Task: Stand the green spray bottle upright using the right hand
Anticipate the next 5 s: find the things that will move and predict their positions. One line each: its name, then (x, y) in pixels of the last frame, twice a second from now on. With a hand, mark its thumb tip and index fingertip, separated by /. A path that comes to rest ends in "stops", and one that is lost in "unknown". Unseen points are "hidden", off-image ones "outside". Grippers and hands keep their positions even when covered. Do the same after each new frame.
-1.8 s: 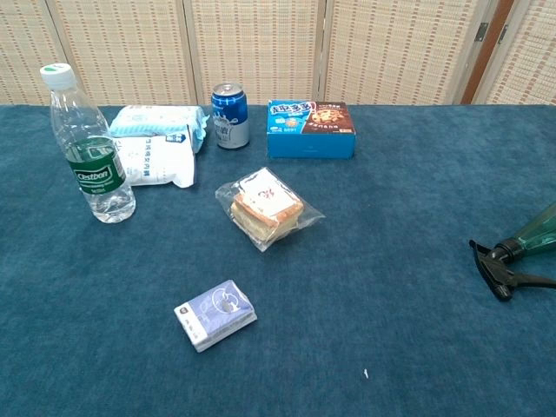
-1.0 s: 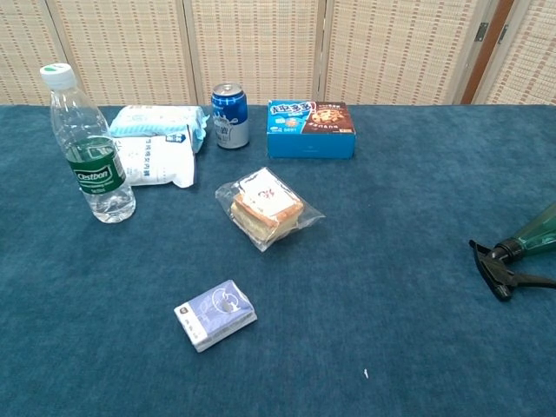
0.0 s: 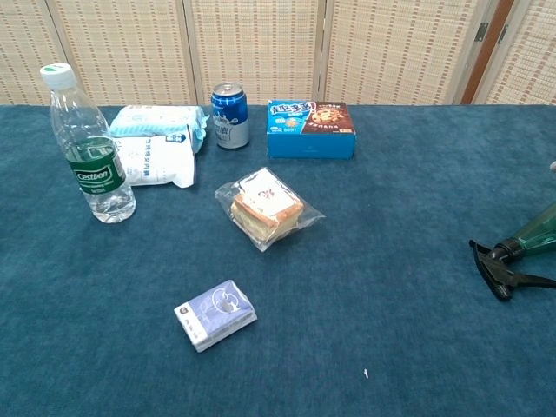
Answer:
green spray bottle: (535, 242) (535, 242) (535, 242) (535, 242) (535, 242) (535, 242) (535, 242) (532, 242) (530, 228) (533, 199) (538, 173)
right robot hand: (554, 219)/(552, 167) (554, 235)/(524, 181) (554, 245)/(506, 192) (554, 255)/(506, 202) (554, 259)/(502, 207) (554, 260)/(500, 209) (554, 256)/(501, 209) (550, 253)/(499, 214) (545, 243)/(497, 206) (542, 218)/(494, 178) (548, 195)/(504, 146)

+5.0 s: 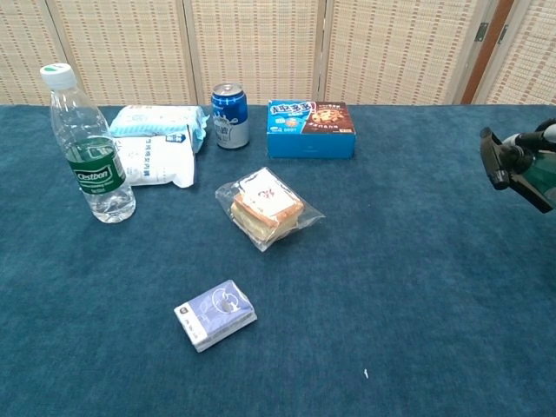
green spray bottle: (538, 173) (545, 139) (551, 173) (547, 181) (543, 187) (542, 203) (541, 210) stops
right robot hand: (548, 195)/(504, 146) (554, 159)/(526, 106) outside outside outside outside outside outside outside outside outside

